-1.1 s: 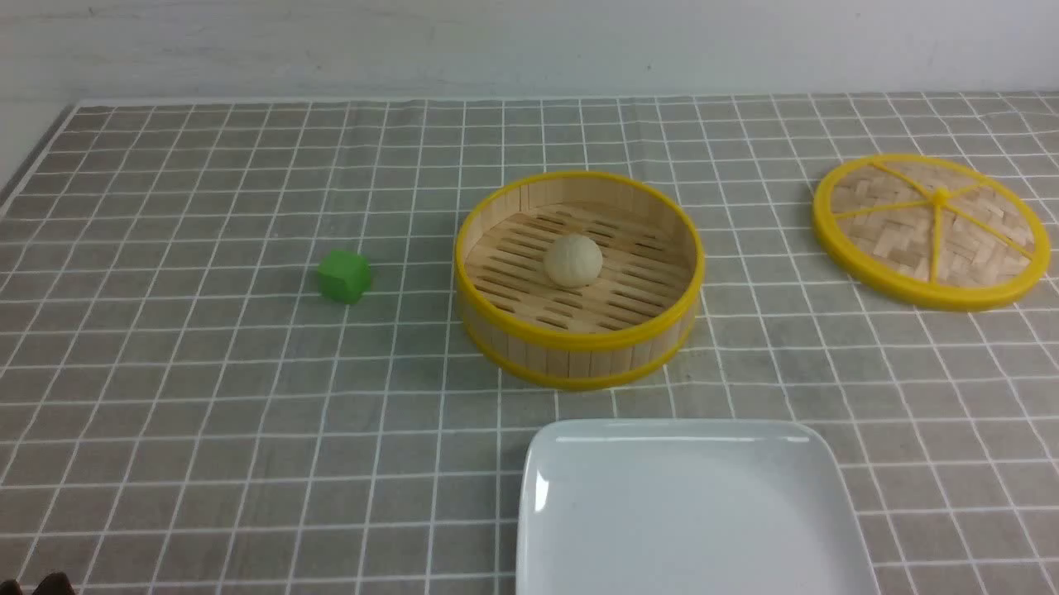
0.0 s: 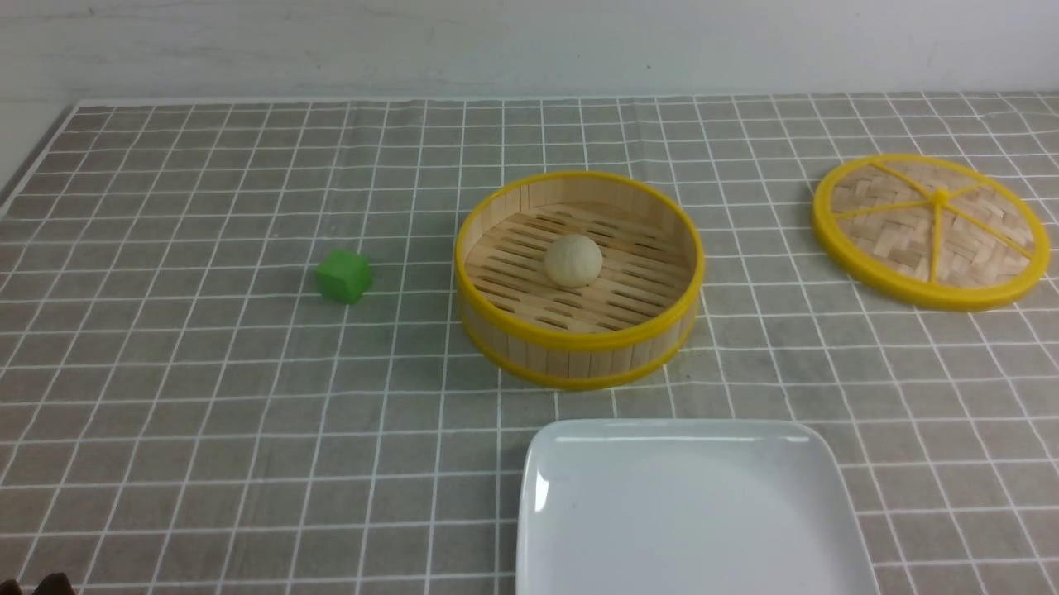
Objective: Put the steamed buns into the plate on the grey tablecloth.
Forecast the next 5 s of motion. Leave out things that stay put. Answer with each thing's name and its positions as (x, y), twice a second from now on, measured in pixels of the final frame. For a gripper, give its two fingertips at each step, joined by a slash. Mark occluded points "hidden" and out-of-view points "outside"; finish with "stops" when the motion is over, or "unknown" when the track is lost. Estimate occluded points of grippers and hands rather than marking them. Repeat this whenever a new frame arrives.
white steamed bun: (572, 259) (572, 259) (572, 259) (572, 259) (572, 259) (575, 259) (607, 280) (712, 439) (693, 562) stops
right gripper: outside outside outside outside (625, 251)/(651, 295) (539, 219)/(562, 247) (587, 252)/(609, 274) (685, 402)/(715, 429) (698, 514)/(730, 544) (879, 468)/(910, 525) (909, 521)/(916, 553)

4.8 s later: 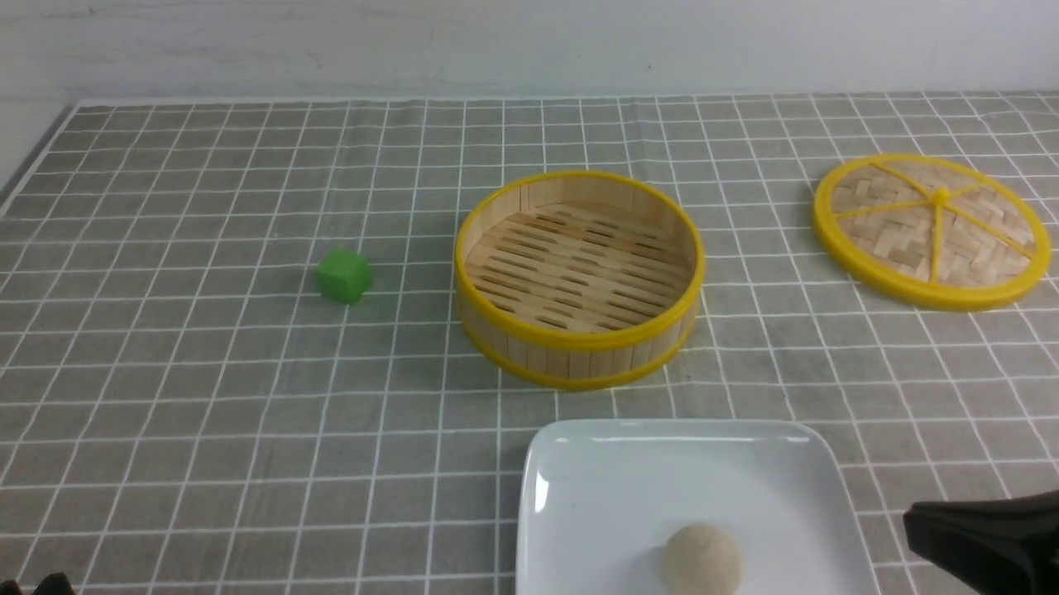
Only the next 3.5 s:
right gripper: (908, 517)/(915, 550) (939, 526)/(945, 556) (1052, 526)/(1054, 550) outside outside outside outside outside

